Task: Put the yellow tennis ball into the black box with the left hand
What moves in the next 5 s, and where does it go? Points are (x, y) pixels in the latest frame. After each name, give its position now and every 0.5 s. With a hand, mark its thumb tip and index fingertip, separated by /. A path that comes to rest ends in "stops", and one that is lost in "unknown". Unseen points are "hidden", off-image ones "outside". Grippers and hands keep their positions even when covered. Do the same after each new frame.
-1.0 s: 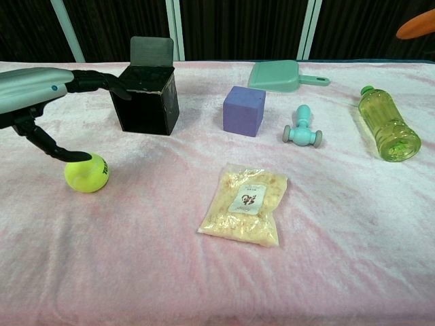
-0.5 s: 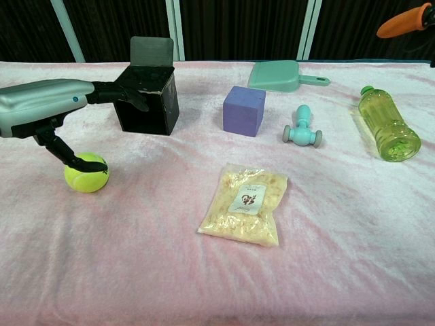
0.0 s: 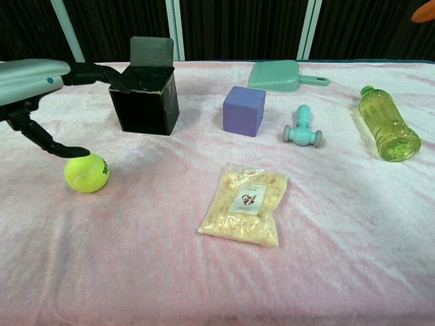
yellow tennis ball: (87, 173) (87, 173) (87, 173) (87, 173) (87, 173) (95, 168) (111, 146) (126, 127) (142, 111) (145, 107) (144, 107)
left robot hand: (90, 152)/(129, 92) outside outside outside (31, 190)/(32, 206) (72, 200)/(69, 217) (102, 175)/(101, 190) (128, 149)/(125, 164) (151, 134)/(149, 148) (156, 131)/(154, 144) (146, 139)/(148, 148)

